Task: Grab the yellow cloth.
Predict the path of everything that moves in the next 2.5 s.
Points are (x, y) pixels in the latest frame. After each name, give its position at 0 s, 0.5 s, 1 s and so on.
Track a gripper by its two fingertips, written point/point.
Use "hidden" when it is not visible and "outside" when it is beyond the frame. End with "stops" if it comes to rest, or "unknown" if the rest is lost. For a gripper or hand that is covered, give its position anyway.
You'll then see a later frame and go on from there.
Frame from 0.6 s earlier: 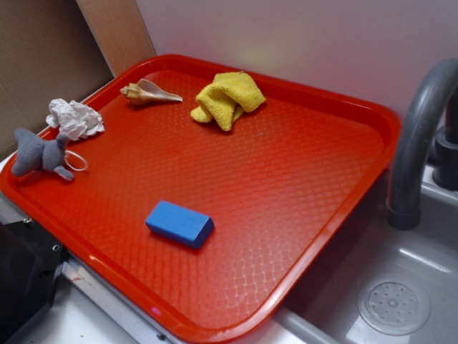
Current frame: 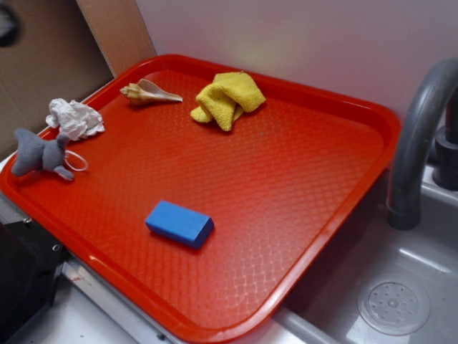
yellow cloth: (228, 100) (228, 100) (228, 100) (230, 101) (241, 106) (200, 94)
robot's right gripper: outside/(17, 31) (146, 33)/(170, 50) (183, 64)/(209, 83) (184, 65)/(209, 84) (227, 105)/(243, 119) (173, 79)/(184, 87)

